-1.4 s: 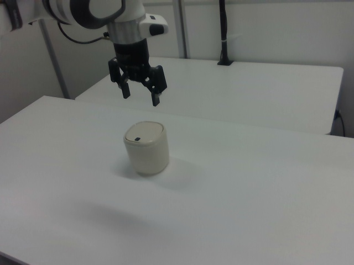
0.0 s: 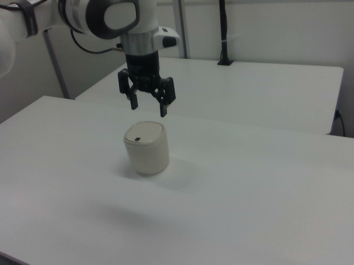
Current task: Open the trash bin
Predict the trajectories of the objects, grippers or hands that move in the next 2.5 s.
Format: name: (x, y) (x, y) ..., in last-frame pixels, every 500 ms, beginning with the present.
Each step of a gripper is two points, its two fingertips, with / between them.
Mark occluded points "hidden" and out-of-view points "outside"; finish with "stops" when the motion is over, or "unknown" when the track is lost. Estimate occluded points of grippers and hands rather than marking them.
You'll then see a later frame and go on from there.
gripper: (164, 115)/(137, 109) (156, 109)/(148, 107) (136, 113)/(136, 113) (140, 128)/(139, 128) (140, 131)/(140, 131) (135, 119)/(133, 119)

